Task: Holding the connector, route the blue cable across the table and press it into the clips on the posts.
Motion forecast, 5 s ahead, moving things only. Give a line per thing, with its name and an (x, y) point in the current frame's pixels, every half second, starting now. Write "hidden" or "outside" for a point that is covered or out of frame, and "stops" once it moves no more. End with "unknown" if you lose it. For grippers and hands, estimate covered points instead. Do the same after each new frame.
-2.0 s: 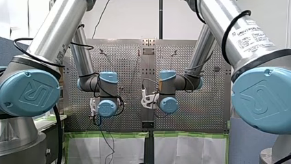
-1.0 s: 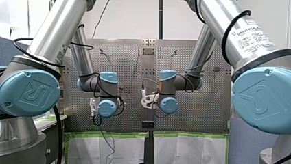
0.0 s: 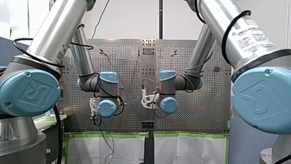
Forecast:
thin blue cable with connector: (113, 141) (113, 141) (113, 141) (113, 141) (113, 141) (113, 141) (112, 141) (111, 140) (110, 140) (107, 133) (104, 127)
robot's left gripper: (119, 99) (119, 99) (119, 99) (119, 99) (119, 100) (119, 100) (119, 100) (119, 100) (111, 100) (109, 84) (101, 73)
robot's right gripper: (155, 98) (155, 98) (155, 98) (155, 98) (156, 98) (156, 97) (155, 101) (157, 115) (153, 108) (147, 90) (142, 68)

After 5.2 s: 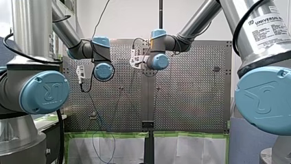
thin blue cable with connector: (103, 124) (98, 120) (94, 115) (91, 111) (91, 110) (90, 109) (90, 108) (89, 108) (89, 107) (89, 106) (89, 105)
robot's left gripper: (101, 69) (99, 58) (95, 54) (95, 53) (93, 50) (93, 48) (92, 52) (91, 51) (92, 52) (90, 51) (93, 56)
robot's right gripper: (139, 64) (135, 59) (131, 60) (126, 57) (123, 52) (123, 47) (122, 49) (120, 47) (122, 51) (124, 51) (126, 52)

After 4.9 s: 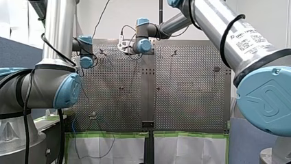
thin blue cable with connector: (88, 105) (93, 104) (92, 104) (92, 105) (94, 106) (96, 106) (97, 105) (97, 105) (96, 105) (92, 105) (95, 106)
robot's left gripper: (92, 56) (93, 60) (90, 61) (90, 56) (93, 58) (100, 52) (106, 46) (110, 49) (110, 50) (107, 53) (107, 58)

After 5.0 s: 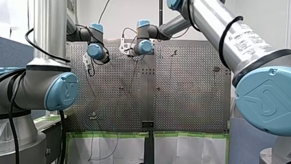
thin blue cable with connector: (95, 106) (99, 109) (95, 109) (94, 107) (93, 105) (93, 101) (93, 97) (94, 95) stops
robot's left gripper: (107, 58) (107, 68) (111, 82) (112, 89) (112, 87) (111, 89) (110, 89) (111, 86) (109, 89) (110, 89) (112, 86)
robot's right gripper: (128, 54) (129, 67) (130, 78) (132, 83) (134, 87) (136, 87) (139, 86) (142, 86) (142, 86) (144, 86) (145, 86)

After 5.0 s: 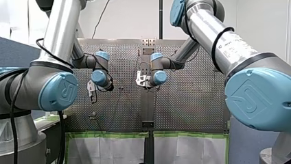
thin blue cable with connector: (95, 96) (96, 95) (98, 95) (98, 94) (98, 94) (98, 94) (98, 94) (99, 93) (101, 91) (102, 88) (105, 86)
robot's left gripper: (112, 86) (117, 85) (128, 84) (129, 88) (130, 90) (130, 88) (130, 88) (129, 85) (129, 77) (130, 68) (130, 63)
robot's right gripper: (145, 86) (146, 87) (147, 87) (148, 87) (148, 87) (149, 87) (149, 87) (149, 84) (149, 74) (149, 68) (150, 59)

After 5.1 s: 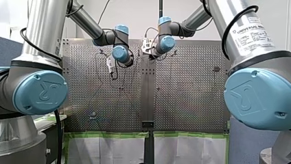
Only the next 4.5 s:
thin blue cable with connector: (106, 86) (111, 83) (112, 83) (112, 83) (113, 83) stops
robot's left gripper: (130, 61) (130, 53) (131, 54) (130, 53) (131, 56) (131, 56) (131, 58) (131, 57) (132, 55) (133, 46)
robot's right gripper: (150, 57) (152, 46) (152, 50) (154, 50) (157, 53) (159, 54) (159, 54) (160, 53) (165, 50) (165, 50)

